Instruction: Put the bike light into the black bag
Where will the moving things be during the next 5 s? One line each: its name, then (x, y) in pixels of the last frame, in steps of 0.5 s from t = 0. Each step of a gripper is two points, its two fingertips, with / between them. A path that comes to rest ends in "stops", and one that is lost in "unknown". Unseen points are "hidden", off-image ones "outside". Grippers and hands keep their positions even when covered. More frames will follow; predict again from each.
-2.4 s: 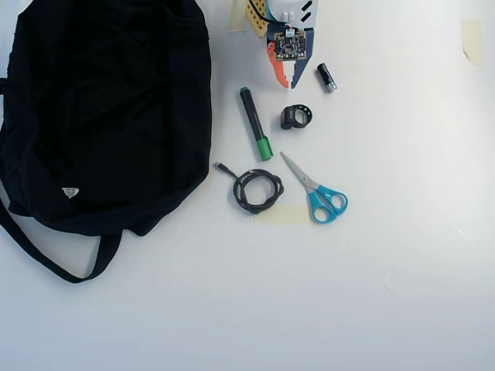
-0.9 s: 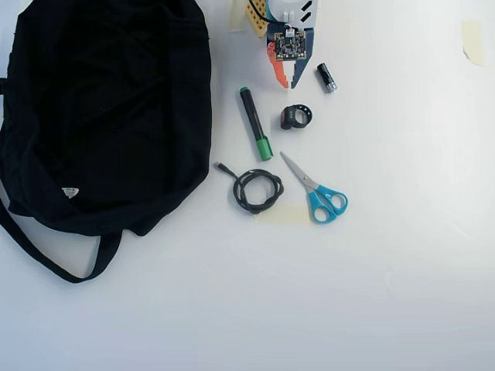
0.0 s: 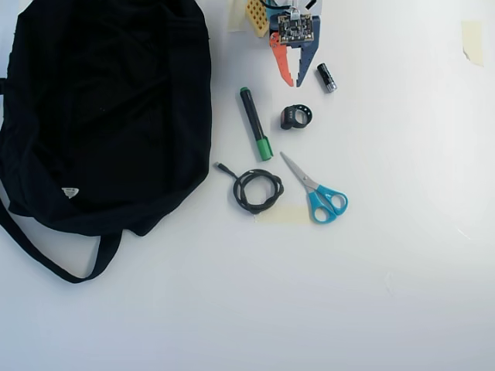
gripper: (299, 85)/(299, 85) (332, 108)/(332, 108) (318, 175)/(318, 175) (274, 186)/(274, 186) (270, 188)/(270, 188) (285, 129)/(285, 129) (289, 102)/(289, 102) (300, 98)/(300, 99) (298, 108)/(298, 108) (304, 120)/(302, 125) (310, 115)/(304, 127)

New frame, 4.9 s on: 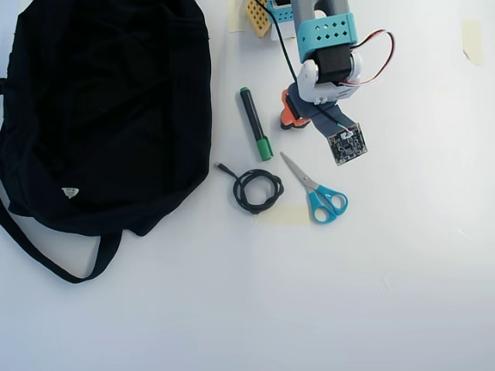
black bike light with strap: (296, 117) (296, 117) (296, 117) (296, 117) (296, 117) (296, 117) hidden hidden hidden (316, 86) (271, 85)
gripper: (311, 116)/(305, 127) (308, 117)/(302, 128) (309, 118)/(297, 144) (312, 117)/(300, 143) (311, 119)/(299, 145) (309, 119)/(297, 144) (309, 120)/(305, 129) (310, 119)/(308, 124) (314, 110)/(312, 115) (315, 97)/(313, 102) (295, 78)/(291, 82)

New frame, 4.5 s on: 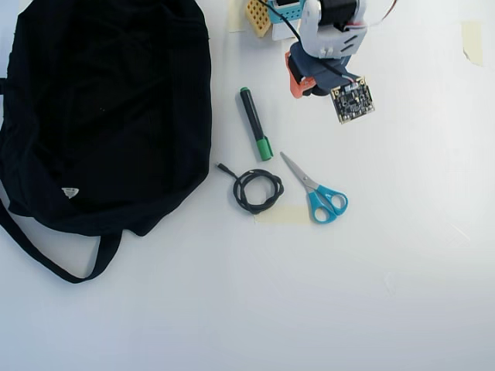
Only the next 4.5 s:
black bike light with strap: (316, 86) (271, 85) (227, 85) (140, 74) (102, 77) (108, 83) stops
gripper: (315, 97)/(313, 102) (295, 78)/(291, 82) (229, 86)/(222, 87) (143, 88)/(136, 85) (112, 91)/(98, 84) (219, 69)/(218, 69) (268, 55)/(268, 55) (276, 90)/(276, 90) (280, 86)/(280, 86) (280, 85)/(280, 86)

